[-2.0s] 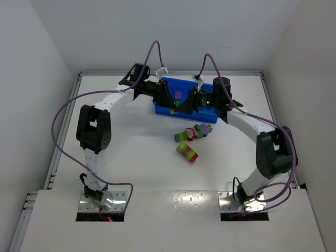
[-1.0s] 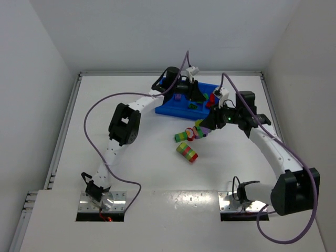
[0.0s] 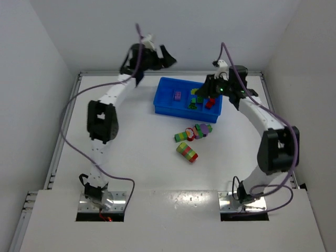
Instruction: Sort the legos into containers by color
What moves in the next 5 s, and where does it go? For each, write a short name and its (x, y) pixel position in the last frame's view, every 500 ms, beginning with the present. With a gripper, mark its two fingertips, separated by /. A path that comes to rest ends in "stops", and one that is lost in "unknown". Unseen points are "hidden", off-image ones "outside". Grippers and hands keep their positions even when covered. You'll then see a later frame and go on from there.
small lime brick: (195, 91) (169, 85) (165, 98) (165, 98) (165, 98) (165, 98) (165, 98) (165, 98) (165, 98) (165, 98) hidden
small lime brick: (181, 147) (181, 147) (181, 147) (181, 147) (181, 147) (181, 147) (181, 146) (177, 131) (178, 126) (179, 124) (174, 121)
small lime brick: (183, 149) (183, 149) (183, 149) (183, 149) (183, 149) (183, 148) (183, 148) (179, 133) (180, 128) (182, 125) (185, 127)
long green brick: (185, 150) (185, 150) (185, 150) (185, 150) (185, 150) (185, 150) (185, 149) (181, 133) (182, 129) (184, 127) (188, 126)
long red brick: (186, 151) (186, 151) (186, 151) (186, 151) (186, 151) (187, 151) (187, 151) (183, 134) (185, 129) (187, 127) (192, 126)
long green brick: (189, 153) (189, 153) (189, 153) (189, 153) (189, 153) (189, 153) (189, 153) (187, 135) (188, 130) (190, 128) (195, 127)
long lime brick: (191, 155) (191, 155) (191, 155) (191, 155) (191, 155) (191, 155) (191, 155) (189, 136) (191, 131) (194, 129) hidden
rounded red brick: (194, 157) (194, 157) (194, 157) (194, 157) (194, 157) (194, 157) (194, 157) (193, 137) (195, 132) (197, 130) hidden
robot's left gripper: (163, 63)/(175, 61) (115, 69)/(126, 64) (134, 84)/(143, 89) (178, 126)/(175, 139) (189, 140)/(183, 151) (188, 142)/(181, 152) (184, 144)/(181, 149) (176, 128)/(175, 132) (180, 125)/(179, 130) (182, 124)/(181, 129) (177, 121)/(176, 125)
robot's right gripper: (196, 93)/(200, 92) (170, 85)/(174, 84) (166, 93)/(174, 91) (212, 88)/(222, 81) (226, 132)/(236, 123) (229, 137)/(239, 128) (228, 138)/(238, 129) (207, 140)/(215, 132) (193, 128)/(199, 117) (187, 132)/(191, 123) (192, 132)/(194, 128)

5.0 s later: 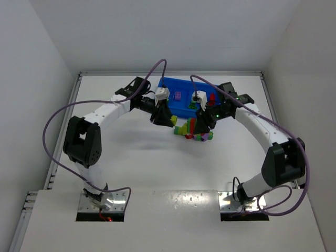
small lime brick: (173, 120) (171, 91) (168, 93) (165, 95) (165, 95) (165, 94) (165, 94) (166, 94) (166, 94) hidden hidden
small lime brick: (185, 128) (191, 128) (189, 124) (186, 119) (176, 113) (173, 109) (169, 106) (161, 93) (165, 100) (166, 101) hidden
long green brick: (188, 125) (195, 127) (194, 122) (191, 117) (182, 110) (178, 107) (179, 108) (187, 111) (188, 111) (184, 109) (181, 108)
long red brick: (192, 126) (199, 127) (197, 122) (194, 117) (185, 111) (182, 108) (183, 109) (191, 112) (192, 112) (188, 109) (185, 109)
long green brick: (196, 127) (202, 128) (201, 123) (198, 118) (189, 112) (185, 108) (187, 109) (195, 113) (195, 113) (192, 111) (188, 110)
long lime brick: hidden hidden hidden hidden (191, 112) (188, 109) (190, 110) (198, 114) (198, 114) (195, 112) (191, 111)
rounded red brick: hidden hidden hidden hidden (194, 114) (192, 111) (193, 112) (201, 117) (202, 117) (198, 114) (195, 113)
robot's left gripper: (175, 121)/(173, 125) (169, 91)/(172, 95) (164, 88)/(173, 95) (165, 96)/(166, 103) (171, 106)/(168, 114) (175, 110)/(172, 117) (172, 109)/(171, 113) (161, 92)/(163, 94) (161, 88)/(167, 93) (175, 96)/(173, 103) (179, 101)/(177, 107)
robot's right gripper: (194, 132)/(196, 129) (200, 134)/(202, 130) (200, 131)/(203, 127) (195, 123)/(197, 120) (186, 116)/(187, 112) (181, 114)/(182, 111) (182, 114)/(183, 110) (191, 119)/(192, 115) (192, 119)/(193, 116) (188, 116)/(189, 113) (183, 116)/(184, 112)

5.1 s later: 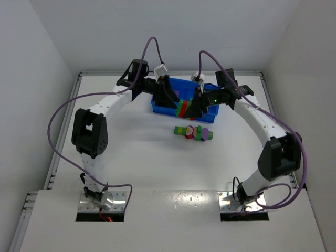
long green brick: (180, 108) (180, 107) (181, 107) (181, 107) (180, 107) (176, 102) (171, 90) (190, 93) (191, 99) (191, 101) hidden
long red brick: (184, 109) (184, 108) (184, 108) (184, 107) (184, 107) (185, 108) (198, 109) (208, 108) (207, 108) (199, 107) (190, 107)
long green brick: (187, 110) (187, 109) (188, 109) (188, 108) (187, 108) (189, 109) (202, 111) (212, 109) (210, 110) (203, 108) (194, 108)
long lime brick: (191, 111) (191, 110) (191, 110) (191, 109) (190, 109) (192, 110) (206, 112) (215, 111) (214, 111) (206, 110) (197, 110)
rounded red brick: (194, 113) (194, 112) (194, 112) (194, 112) (194, 112) (195, 113) (209, 115) (218, 114) (216, 114) (209, 113) (200, 112)
robot's left gripper: (180, 102)/(177, 107) (181, 102)/(177, 108) (181, 104)/(178, 109) (182, 105)/(179, 111) (181, 106)/(180, 109) (177, 103)/(176, 106) (169, 91)/(170, 94) (189, 94)/(191, 96) (191, 96)/(196, 100) (191, 96)/(186, 104) (190, 100)/(186, 107)
robot's right gripper: (183, 116)/(184, 112) (183, 115)/(184, 112) (183, 115)/(184, 111) (184, 114)/(185, 111) (183, 114)/(185, 111) (184, 114)/(185, 111) (198, 117)/(201, 113) (209, 113)/(213, 110) (208, 113)/(211, 111) (198, 113)/(200, 110) (189, 114)/(190, 111)

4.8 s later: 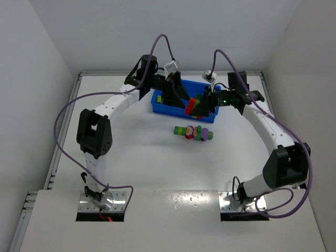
long red brick: (190, 107) (190, 107) (188, 106) (188, 106) (178, 87) (200, 96) (206, 99) (208, 102) stops
long green brick: (194, 108) (194, 108) (193, 108) (193, 108) (200, 113) (205, 115) (210, 117) (210, 108) (212, 99) (210, 101) (207, 103)
long lime brick: (197, 110) (197, 110) (196, 109) (196, 109) (203, 114) (208, 116) (213, 119) (213, 110) (212, 102) (209, 103) (206, 106)
rounded red brick: (201, 112) (200, 112) (199, 111) (199, 111) (206, 117) (211, 119) (216, 121) (215, 113) (213, 108) (210, 107) (207, 108)
robot's left gripper: (190, 100)/(186, 107) (191, 101)/(187, 108) (192, 104)/(190, 107) (191, 103)/(189, 106) (183, 86)/(182, 89) (202, 93)/(203, 96) (207, 96)/(209, 99) (207, 98)/(212, 105) (184, 93)/(195, 104) (179, 116)/(188, 132) (190, 103)/(199, 117)
robot's right gripper: (190, 113)/(191, 110) (189, 114)/(190, 111) (188, 113)/(189, 110) (189, 113)/(190, 110) (195, 119)/(197, 115) (200, 120)/(203, 116) (206, 122)/(209, 119) (206, 113)/(209, 111) (209, 97)/(211, 100) (204, 101)/(206, 107) (201, 105)/(204, 111)

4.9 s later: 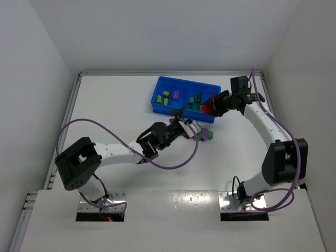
long green brick: (207, 103) hidden hidden hidden hidden hidden hidden hidden (187, 111) (194, 106) (193, 108)
long lime brick: (206, 106) hidden hidden hidden hidden hidden hidden hidden (185, 108) (192, 103) (191, 105)
rounded red brick: (207, 109) (206, 107) (205, 106) (203, 107) (202, 107) (202, 106) (202, 106) (202, 107) (184, 103) (191, 98) (190, 99)
robot's left gripper: (187, 106)/(196, 120) (202, 101)/(210, 116) (203, 104)/(209, 117) (198, 100)/(204, 112) (197, 100)/(203, 111) (199, 103)/(203, 111) (200, 103)/(203, 109) (195, 107)/(199, 114) (180, 105)/(183, 109) (187, 97)/(187, 99) (186, 98)/(185, 99)
robot's right gripper: (202, 105)/(204, 111) (202, 102)/(205, 108) (200, 103)/(203, 109) (199, 104)/(202, 110) (199, 104)/(202, 110) (198, 105)/(200, 111) (196, 101)/(201, 110) (196, 89)/(205, 106) (204, 90)/(212, 92) (192, 115)/(195, 110) (190, 112)/(192, 104)

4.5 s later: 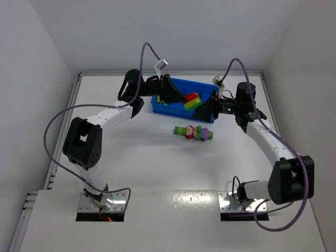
long green brick: (194, 106) (193, 108) (191, 110) (188, 115) (190, 115) (196, 116) (204, 118) (206, 122) (202, 123) (196, 120) (191, 117)
long lime brick: (192, 103) (191, 105) (189, 107) (187, 112) (189, 113) (195, 113) (203, 116) (205, 120) (201, 120) (195, 117) (191, 114)
rounded red brick: (191, 97) (190, 99) (189, 101) (178, 88) (184, 80) (197, 86) (207, 102) (209, 109) hidden hidden hidden
robot's left gripper: (188, 98)/(188, 99) (186, 97)/(185, 99) (186, 101)/(185, 102) (180, 97)/(179, 98) (171, 76)/(173, 77) (195, 87)/(198, 89) (205, 104)/(208, 106) (204, 102)/(210, 105) (189, 91)/(187, 97) (190, 110)/(186, 118) (191, 111)/(188, 117)
robot's right gripper: (192, 115)/(195, 110) (190, 112)/(192, 104) (187, 113)/(188, 108) (185, 116)/(185, 112) (187, 123)/(187, 118) (195, 119)/(198, 114) (203, 122)/(207, 118) (204, 124)/(208, 120) (200, 130)/(202, 125) (194, 121)/(195, 115) (188, 121)/(190, 116)

